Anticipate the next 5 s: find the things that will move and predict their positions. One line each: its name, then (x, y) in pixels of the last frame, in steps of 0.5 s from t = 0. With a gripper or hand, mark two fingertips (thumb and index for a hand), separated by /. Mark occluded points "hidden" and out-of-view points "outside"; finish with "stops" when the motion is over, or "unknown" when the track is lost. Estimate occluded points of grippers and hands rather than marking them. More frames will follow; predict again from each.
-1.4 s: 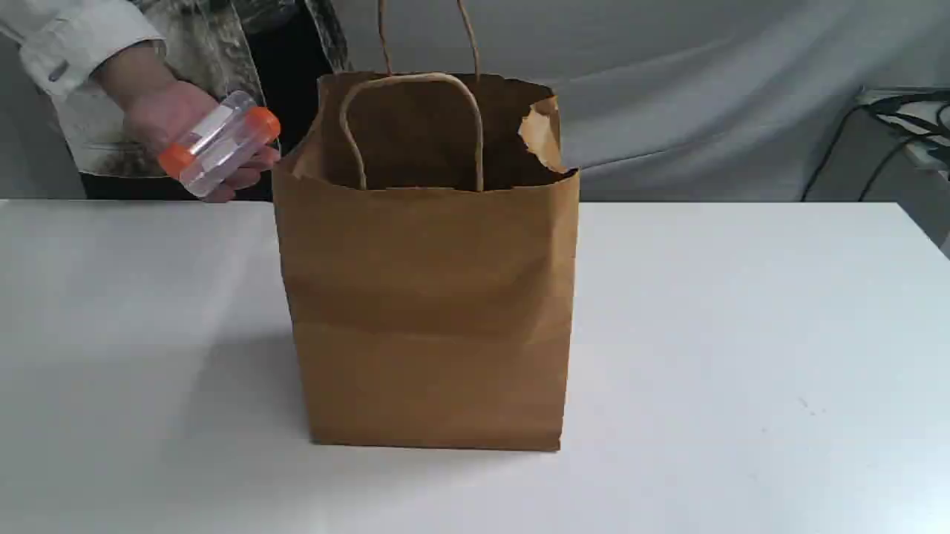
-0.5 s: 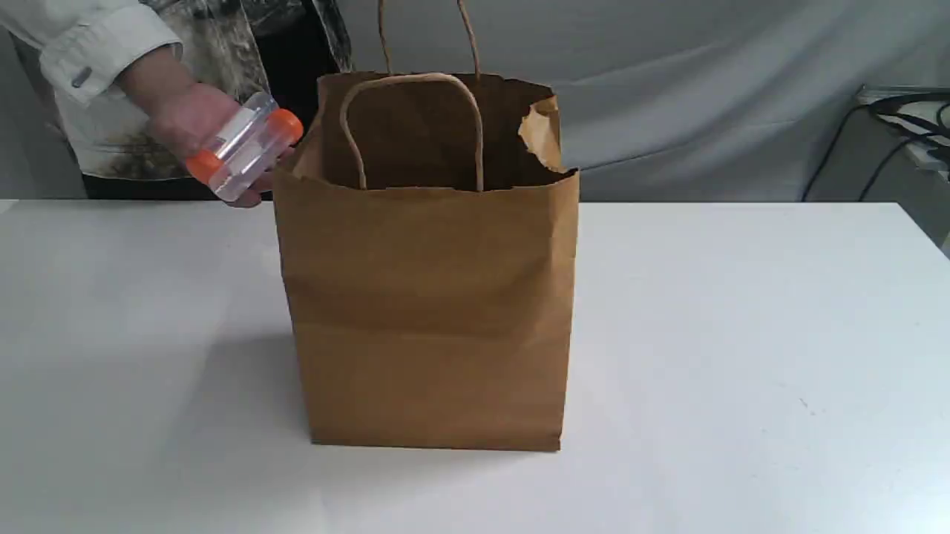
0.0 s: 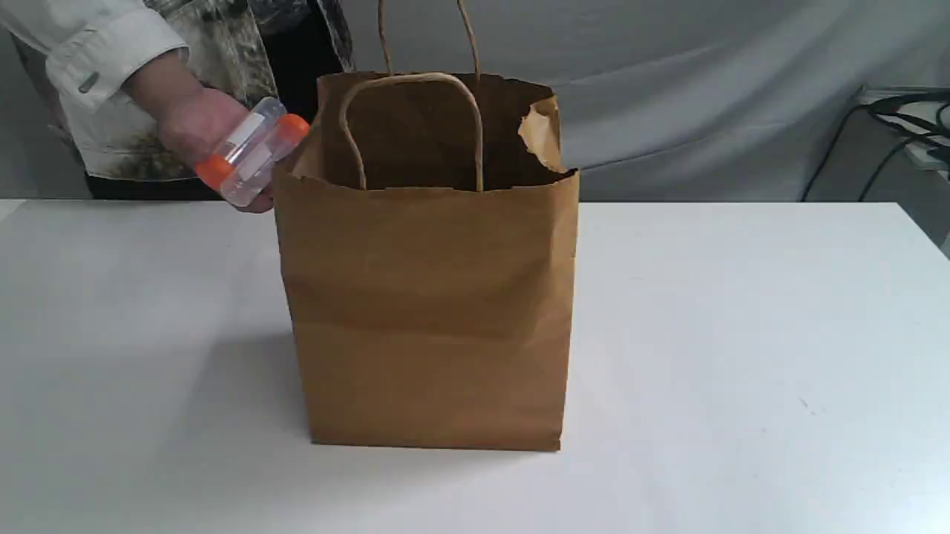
clear tube with orange cap: (242, 142) (228, 140) (215, 137) (212, 139) (212, 145) (210, 147) (218, 139) (219, 133) (209, 135) (217, 141) (220, 147)
clear tube with orange cap: (266, 160) (253, 158) (240, 155) (237, 158) (237, 164) (235, 166) (243, 157) (244, 151) (235, 153) (242, 159) (245, 165)
left gripper: outside outside outside outside outside outside outside outside outside (349, 40)/(332, 44) (368, 24)/(352, 22)
hand on the left: (258, 119)/(297, 160) (247, 116)/(290, 158) (235, 114)/(283, 155) (234, 116)/(281, 156) (235, 120)/(280, 160) (232, 120)/(277, 163) (239, 114)/(285, 155) (239, 109)/(290, 149) (230, 111)/(281, 154) (237, 116)/(283, 156) (237, 119)/(285, 165)

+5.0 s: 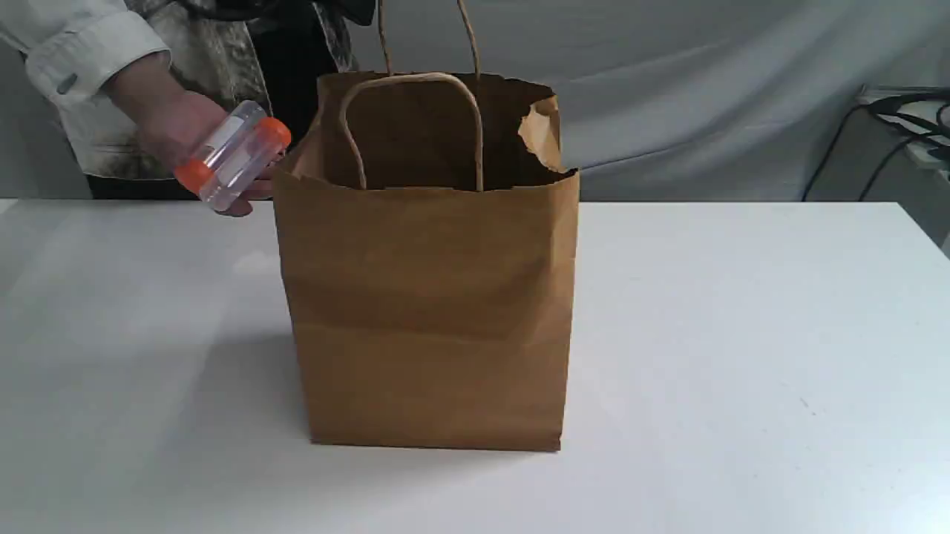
brown paper bag: (429, 255) (429, 255) (429, 255) (429, 250) (427, 224) (425, 199) (458, 203) (476, 225) (478, 250) stops
left gripper: (368, 24)/(352, 22) (363, 58)/(337, 63) (358, 93)/(323, 103) (350, 119)/(311, 132) (335, 110)/(309, 117) (321, 102)/(307, 102) (349, 110)/(336, 111) (367, 130)/(353, 131) (369, 152)/(355, 151) stops
right gripper: outside outside outside outside outside outside outside (737, 101)/(799, 60) (628, 63)/(653, 47) (603, 64)/(609, 57) (561, 92)/(568, 84)

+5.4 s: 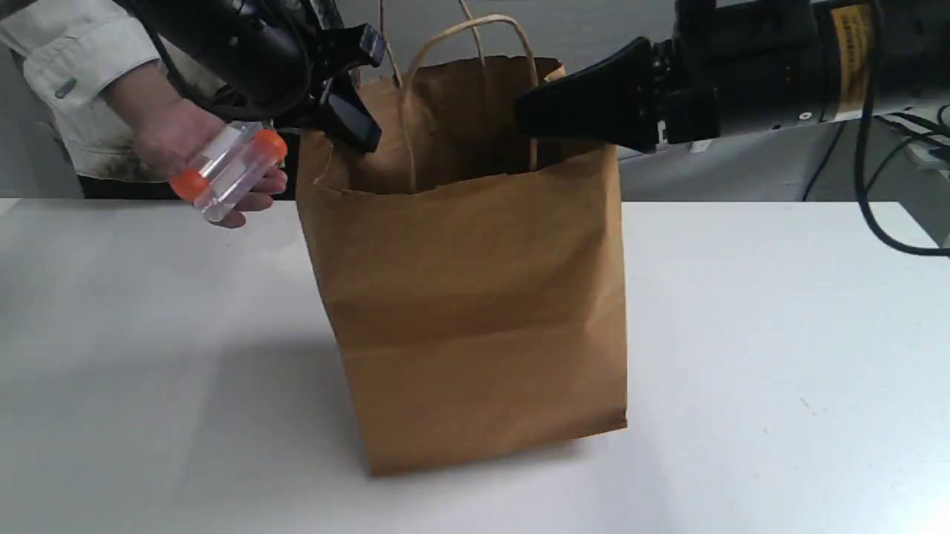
brown paper bag: (472, 258) (469, 273) (505, 273) (498, 254) (491, 235) (478, 217) (462, 201) (453, 210) (447, 227) (434, 234) (425, 239)
left gripper: (373, 150)/(356, 147) (350, 163)/(334, 160) (349, 148)/(332, 148) (349, 132)/(333, 132) (349, 115)/(334, 115) (351, 93)/(336, 92) (354, 69)/(341, 65) (369, 75)/(344, 74) (386, 89)/(347, 92) outside outside
right gripper: (517, 114)/(524, 107) (521, 96)/(527, 89) (521, 31)/(525, 22) (519, 22)/(523, 14) (516, 14)/(521, 6) (536, 51)/(542, 43) (572, 118)/(579, 110) (572, 138)/(592, 122) (564, 145)/(598, 120) (571, 129)/(609, 99) (580, 110)/(620, 76)
hand on the left: (232, 128)/(287, 179) (223, 126)/(285, 177) outside outside (194, 225)/(177, 233) (197, 224)/(181, 231) (202, 222)/(187, 229) (203, 219)/(190, 228) stops

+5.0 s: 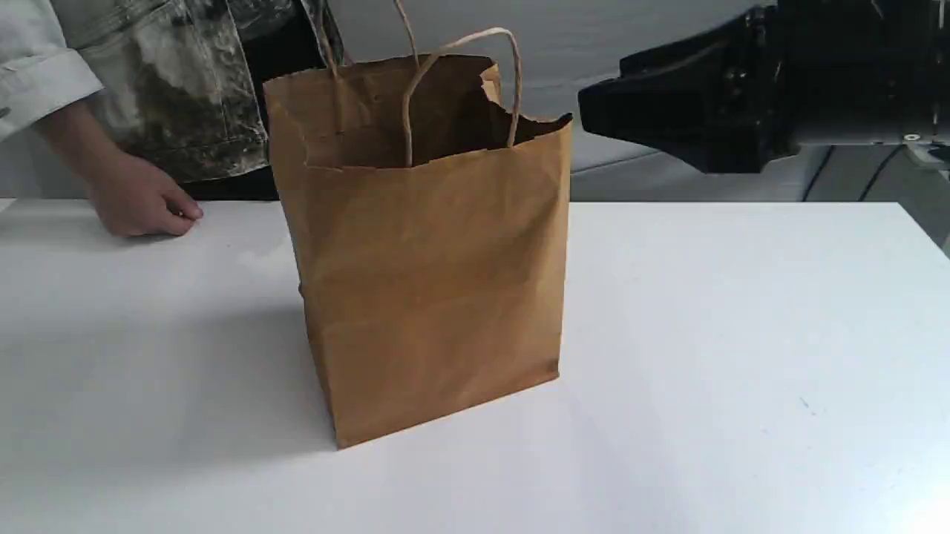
right gripper: (580, 110)/(620, 76) (628, 24)/(653, 3) outside outside outside outside outside outside outside outside outside
hand on the left: (200, 214)/(190, 227) (199, 214)/(188, 227) (199, 215)/(185, 225) (215, 203)/(194, 221) (227, 193)/(199, 220) (242, 178)/(215, 203) (278, 153)/(264, 166) (278, 125)/(264, 145) (276, 119)/(266, 139) (278, 113)/(269, 133) (287, 113)/(272, 131)
hand on the right: outside outside outside outside outside outside outside outside outside (488, 44)/(505, 58) (537, 110)/(552, 120)

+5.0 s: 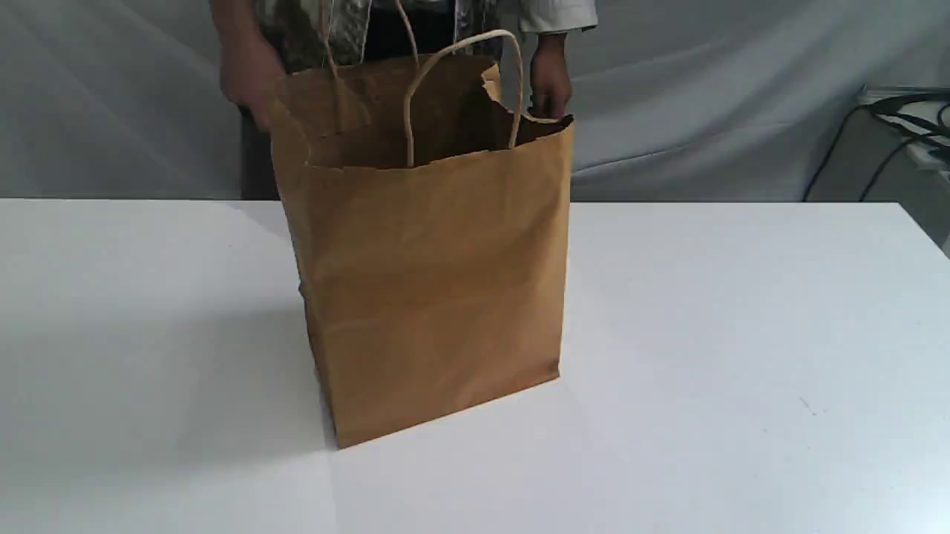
hand on the left: (287, 113)/(272, 131) (289, 110)/(275, 131) (289, 111)/(275, 131) (281, 113)/(266, 131) (285, 116)/(273, 136) (282, 116)/(272, 136) (267, 122)/(260, 141) (252, 128)/(248, 146) (229, 136)/(228, 152) (172, 147)/(176, 163) (138, 157)/(144, 174)
hand on the right: (537, 110)/(552, 120) (512, 108)/(527, 119) (515, 108)/(531, 119) (509, 107)/(525, 117) (505, 104)/(521, 116) (505, 104)/(521, 116) (502, 100)/(518, 113) (499, 96)/(515, 110) (497, 93)/(512, 108) outside outside

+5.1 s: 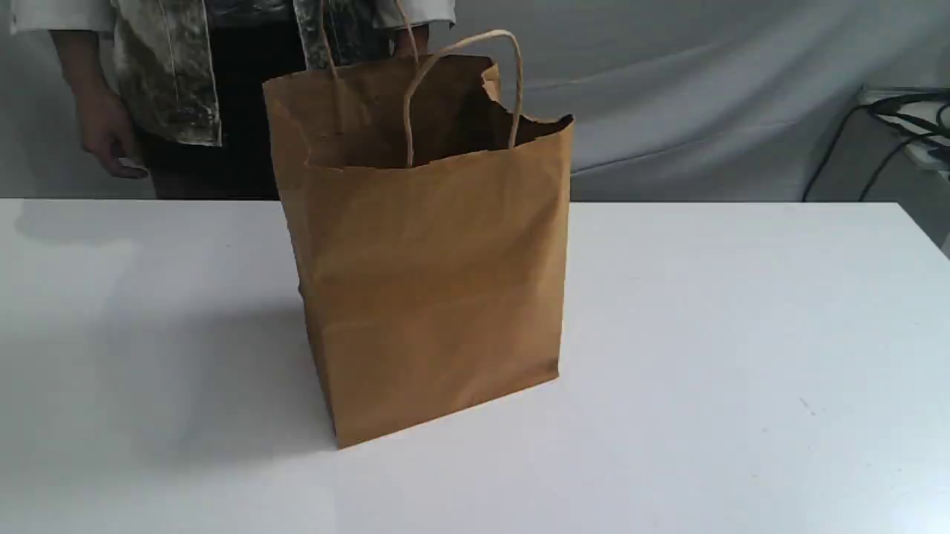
hand on the left: (138, 159)/(144, 177) (143, 159)/(147, 175) (141, 156)/(144, 171) (115, 123)/(113, 136) (126, 102)/(120, 116) (146, 102)/(138, 117) (151, 107)/(145, 122) (142, 116)/(135, 131) (155, 126)/(157, 141) (137, 139)/(141, 155) (113, 153)/(119, 170)

